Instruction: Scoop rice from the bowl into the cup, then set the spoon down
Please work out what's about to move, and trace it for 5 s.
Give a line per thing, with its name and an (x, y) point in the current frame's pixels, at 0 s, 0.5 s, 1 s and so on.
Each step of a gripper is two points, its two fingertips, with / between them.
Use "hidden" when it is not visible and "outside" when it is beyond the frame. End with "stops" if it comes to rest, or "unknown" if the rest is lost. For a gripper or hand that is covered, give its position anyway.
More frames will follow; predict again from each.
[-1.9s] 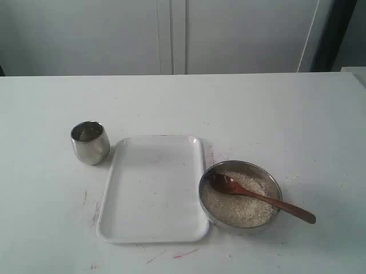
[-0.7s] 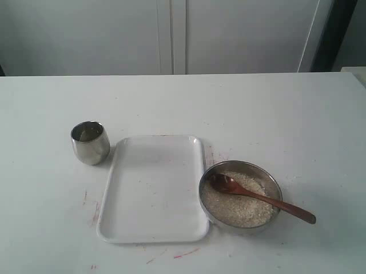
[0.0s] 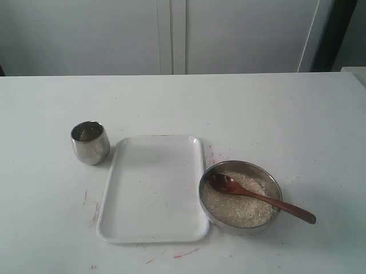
robot's right gripper: outside (354, 178)/(354, 178) (322, 201)/(322, 201) (316, 207)/(316, 207) (309, 206)/(311, 204) (287, 221)/(303, 198) (294, 231)/(307, 204) (293, 231)/(306, 202) (297, 223)/(309, 198) (287, 231)/(299, 207) (295, 232)/(299, 222)

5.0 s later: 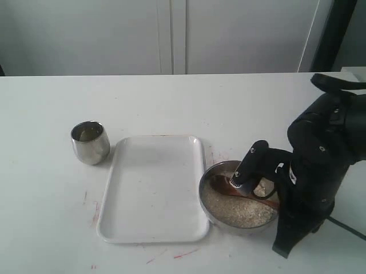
brown wooden spoon: (262, 199) (274, 182) (302, 163) (295, 154) (286, 152) (281, 164) (281, 184) (278, 198) (272, 204) (266, 211) (266, 203)
robot's right gripper: (295, 232)/(299, 222) (316, 224)/(323, 214) (346, 226)/(355, 214) (333, 216)/(343, 205) (347, 169)/(352, 156) (329, 186)/(331, 174) (332, 204)/(334, 192) (332, 210)/(334, 197) (326, 230)/(328, 217) (312, 242)/(314, 229) (313, 243)/(317, 231)

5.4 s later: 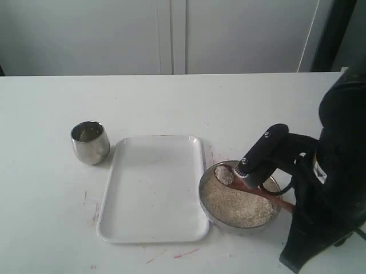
brown wooden spoon: (266, 195) (289, 200) (297, 199) (266, 162) (210, 99) (138, 119) (109, 124) hidden hidden hidden hidden
robot's right gripper: (313, 242)/(320, 231) (322, 258)/(333, 249) outside/(350, 270) (301, 234)/(312, 226) (229, 147)/(241, 141) (159, 155)/(169, 148) (127, 144)/(136, 138) (131, 152)/(137, 144) (132, 137)/(137, 129) (135, 127)/(139, 119) (150, 132)/(153, 123)

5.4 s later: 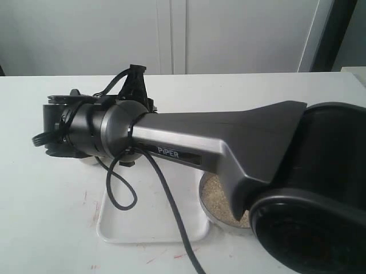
brown wooden spoon: hidden hidden hidden (105, 98) hidden hidden hidden (123, 39) (149, 69) (158, 101) (159, 130)
robot's right gripper: (152, 119)/(153, 110) (151, 112)/(152, 102) (144, 109)/(145, 100) (144, 104)/(144, 94) (143, 99)/(143, 90) (142, 92)/(142, 82) (143, 135)/(146, 126) (146, 99)/(156, 92) (172, 112)/(184, 108) (163, 161)/(176, 158) (168, 167)/(181, 165)

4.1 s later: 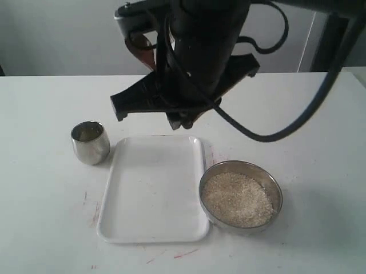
brown wooden spoon: (156, 78) (159, 107) (159, 135) (158, 158) (157, 171) (156, 179) (156, 185) (157, 184) (157, 187) (157, 191) (157, 191)
robot's right gripper: (172, 126)/(184, 122) (164, 159)/(177, 157) (164, 171)/(176, 170) (156, 196)/(166, 196) (147, 209)/(158, 209) (146, 222)/(157, 222) (151, 219)/(162, 219) (151, 215)/(163, 214) (150, 214)/(164, 213) (151, 200)/(168, 194) (241, 220)/(242, 220)

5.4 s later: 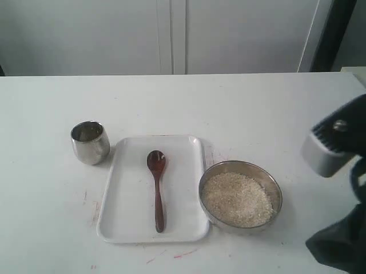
robot's right gripper: (313, 252)/(313, 252) (363, 213)/(363, 213) (360, 101)/(360, 101) outside outside outside outside stops

